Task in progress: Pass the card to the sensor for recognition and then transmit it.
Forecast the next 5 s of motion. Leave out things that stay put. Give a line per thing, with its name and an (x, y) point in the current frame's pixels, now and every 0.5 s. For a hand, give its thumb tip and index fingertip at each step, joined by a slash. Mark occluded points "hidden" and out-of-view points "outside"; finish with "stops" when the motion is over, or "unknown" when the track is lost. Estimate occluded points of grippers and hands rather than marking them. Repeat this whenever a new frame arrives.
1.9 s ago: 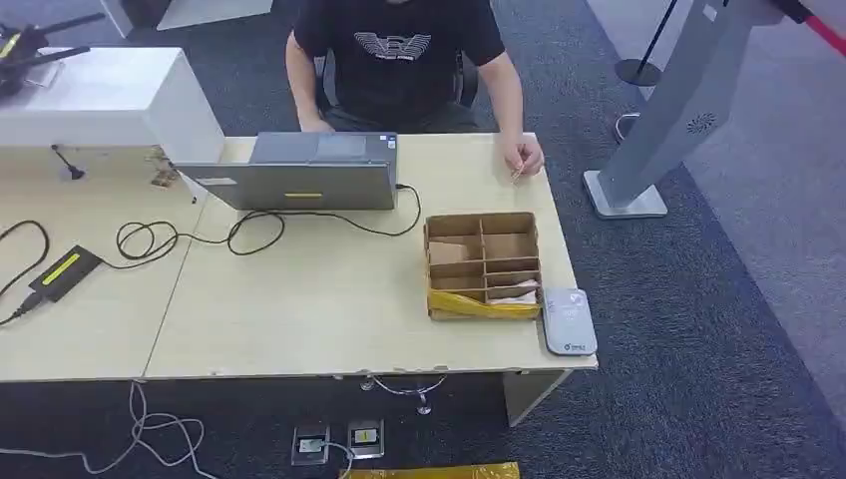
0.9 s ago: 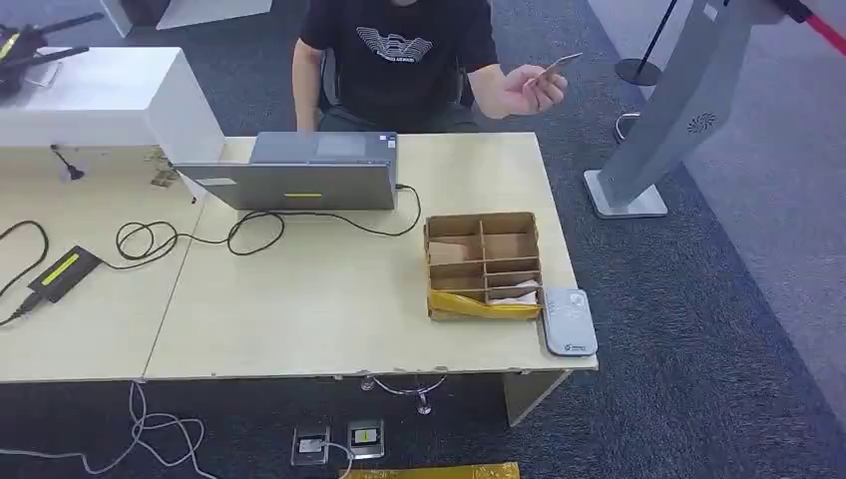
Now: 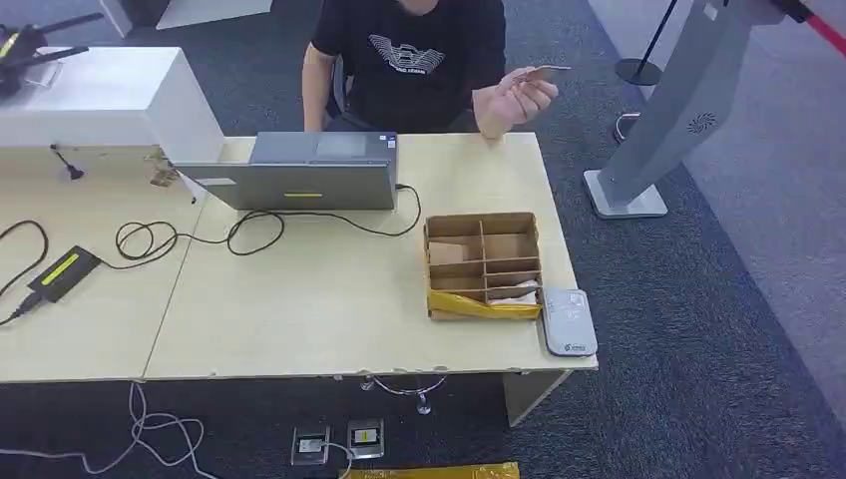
tan printed card: (547, 71) (576, 73) (555, 65) (551, 30) (546, 2) (543, 1) hidden hidden hidden (545, 1) (565, 29)
human hand on the left: outside outside outside outside (368, 111)/(364, 125) (362, 111)/(356, 124) (364, 115)/(357, 128) (363, 114)/(356, 129) (361, 116)/(355, 130) (360, 117)/(353, 132) (353, 125)/(345, 136)
human hand on the right: (537, 70)/(550, 81) (562, 65)/(568, 75) (546, 56)/(554, 66) (544, 31)/(555, 35) (543, 10)/(556, 9) (542, 6)/(555, 3) (544, 4)/(557, 3) (544, 5)/(557, 4) (542, 8)/(555, 6) (540, 10)/(553, 9) (556, 30)/(566, 35)

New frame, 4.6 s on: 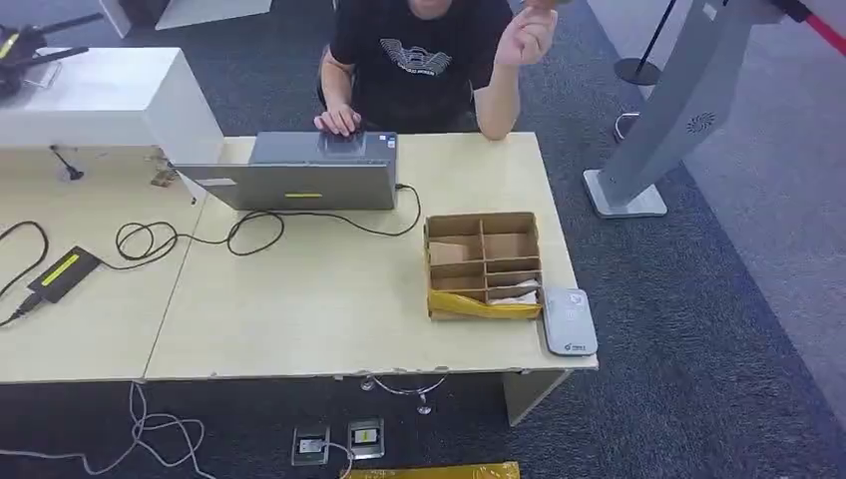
tan printed card: (545, 1) (570, 36) (575, 81) (562, 102) (562, 124) (564, 195) (568, 196) (571, 198) (576, 202) (600, 214) (629, 241)
human hand on the right: (539, 11)/(553, 9) (560, 34)/(570, 41) (570, 69)/(575, 83) (558, 90)/(564, 106) (563, 112)/(567, 128) (572, 181)/(570, 197) (576, 182)/(571, 198) (580, 183)/(572, 199) (571, 134)/(570, 145) (470, 27)/(481, 25) (443, 4)/(456, 0)
right robot hand: outside outside outside (794, 185)/(844, 165) (665, 183)/(674, 112) (567, 212)/(575, 143) (568, 209)/(574, 161) (569, 206)/(574, 179) (579, 207)/(581, 190) (603, 218)/(604, 200) (632, 244)/(635, 227)

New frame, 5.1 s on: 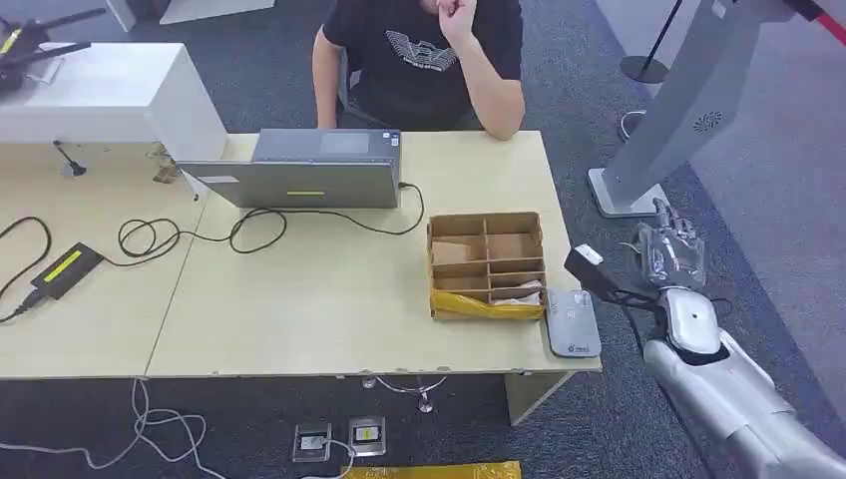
tan printed card: (634, 247) (629, 271) (623, 288) (615, 303) (608, 317) (601, 328) (599, 334) (599, 338) (600, 341) (602, 332) (591, 302)
human hand on the right: (443, 4)/(455, 0) (438, 4)/(448, 0) (431, 5)/(439, 0) (427, 10)/(423, 6) (422, 19)/(402, 18) (418, 26)/(397, 24) (416, 30)/(395, 28) (414, 32)/(394, 29) (411, 36)/(391, 34) (414, 33)/(396, 32) (435, 43)/(424, 48)
right robot hand: (638, 250)/(641, 233) (634, 274)/(636, 257) (629, 292)/(630, 275) (623, 307)/(625, 290) (615, 321)/(618, 305) (607, 333)/(611, 317) (604, 339)/(608, 324) (604, 342)/(607, 328) (605, 345)/(608, 332) (608, 337)/(610, 322) (597, 307)/(597, 291)

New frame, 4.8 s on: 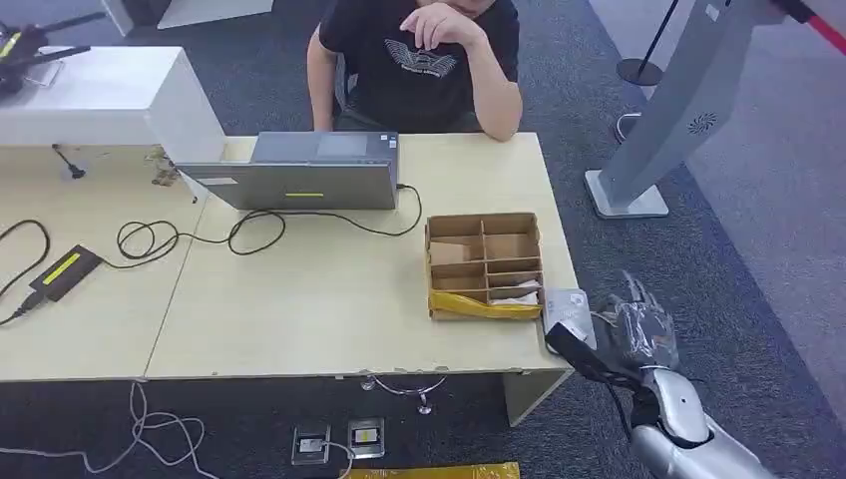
tan printed card: (604, 318) (572, 280) (539, 241) (509, 222) (499, 221) (500, 219) (495, 172) hidden hidden hidden hidden
human hand on the right: (419, 28)/(402, 28) (460, 66)/(457, 79) (501, 105)/(513, 129) (507, 155)/(520, 177) (494, 175)/(499, 213) (496, 182)/(493, 222) (489, 156)/(493, 173) (474, 153)/(477, 165) (458, 160)/(457, 170) (442, 167)/(438, 175) (439, 168)/(434, 176)
right robot hand: (611, 322)/(612, 307) (576, 285)/(574, 267) (541, 248)/(536, 228) (509, 229)/(501, 206) (500, 228)/(493, 206) (502, 225)/(498, 202) (505, 235)/(500, 168) (514, 241)/(502, 162) (525, 245)/(504, 164) (535, 248)/(506, 166) (533, 260)/(504, 184)

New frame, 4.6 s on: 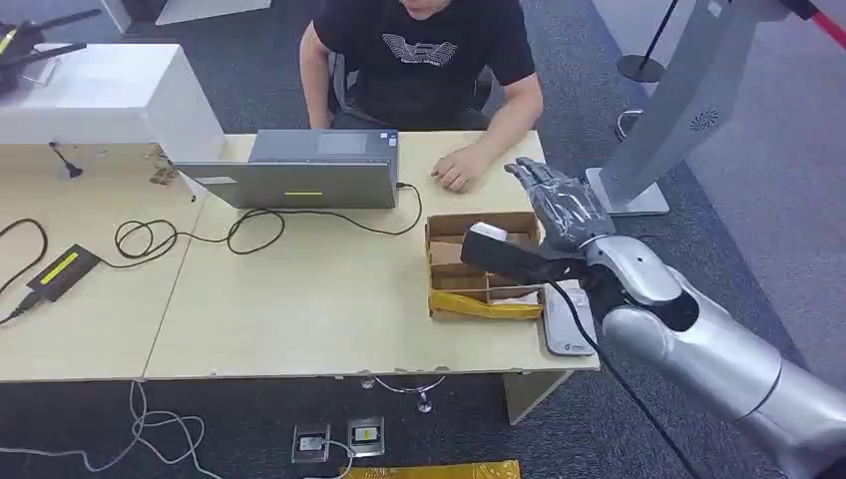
tan printed card: (510, 290) (510, 290) (510, 290) (510, 290) (510, 290) (510, 290) (510, 290) (510, 290) (507, 291) (504, 273) (503, 233)
right robot hand: (537, 249)/(506, 167) (532, 262)/(503, 189) (528, 276)/(500, 211) (524, 290)/(497, 233) (522, 296)/(496, 238) (521, 302)/(495, 243) (521, 305)/(499, 250) (513, 309)/(506, 269) (506, 306)/(501, 282) (505, 279)/(500, 264) (510, 232)/(507, 215)

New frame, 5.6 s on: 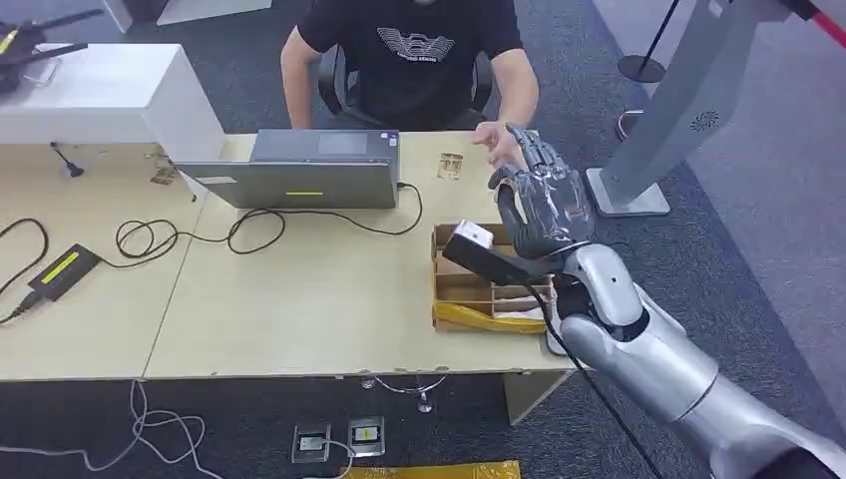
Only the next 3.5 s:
tan printed card: (498, 193) (477, 177) (475, 142) (474, 166) (476, 179) stops
human hand on the right: (475, 139)/(489, 157) (465, 160)/(473, 176) (476, 135)/(478, 148) (473, 140)/(478, 152) (477, 132)/(484, 146) outside outside outside
right robot hand: (502, 195)/(492, 183) (486, 188)/(477, 175) (530, 218)/(531, 140) (565, 205)/(569, 133) (655, 223)/(679, 169) (723, 350)/(765, 322) (791, 470)/(801, 443) outside

